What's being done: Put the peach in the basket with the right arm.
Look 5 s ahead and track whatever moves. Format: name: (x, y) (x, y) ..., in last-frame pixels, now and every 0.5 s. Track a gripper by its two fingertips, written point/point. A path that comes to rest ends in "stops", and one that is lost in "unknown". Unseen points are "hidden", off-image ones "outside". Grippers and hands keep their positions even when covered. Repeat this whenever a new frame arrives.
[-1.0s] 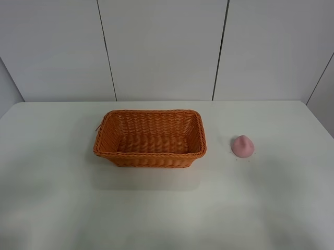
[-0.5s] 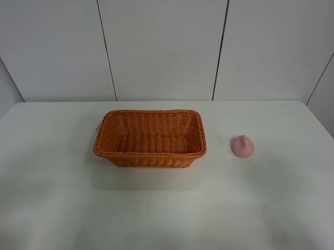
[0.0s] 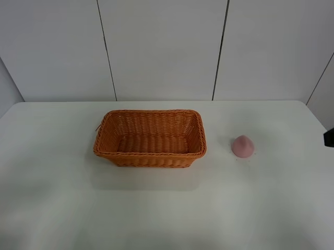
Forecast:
pink peach: (243, 147) (243, 147) (243, 147) (243, 147) (243, 147) (244, 146) (247, 122) (232, 101) (206, 92) (176, 98) (152, 124)
black robot gripper: outside (268, 117)/(309, 118) (240, 122)/(273, 120) (233, 134)/(264, 132) (228, 148)/(258, 146) (235, 149)/(253, 146) (242, 124)/(251, 120) (227, 103)/(236, 98) (201, 95)/(209, 89) (171, 100)/(178, 94) (147, 126)/(153, 121)

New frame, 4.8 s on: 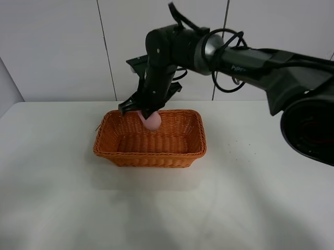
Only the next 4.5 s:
pink peach: (150, 119) (154, 136) (150, 144) stops
black robot gripper: (146, 119)/(152, 114) (149, 141)/(156, 135) (135, 131)/(162, 118) (137, 106)/(168, 93) (164, 89)/(196, 80) (210, 79)/(242, 75) (252, 73)/(286, 73) (273, 85)/(315, 85) outside outside

